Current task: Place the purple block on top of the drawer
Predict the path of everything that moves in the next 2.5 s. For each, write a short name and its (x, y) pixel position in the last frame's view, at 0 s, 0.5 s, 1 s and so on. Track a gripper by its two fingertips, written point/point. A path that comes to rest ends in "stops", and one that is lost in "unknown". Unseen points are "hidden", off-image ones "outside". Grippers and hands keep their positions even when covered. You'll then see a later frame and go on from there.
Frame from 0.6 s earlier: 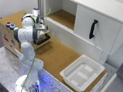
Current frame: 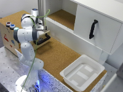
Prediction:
gripper: (37, 32)/(34, 32) (37, 30)/(34, 30) (35, 24)/(32, 24) (31, 21)/(28, 22) (30, 20)/(28, 21) (32, 18)/(26, 19)

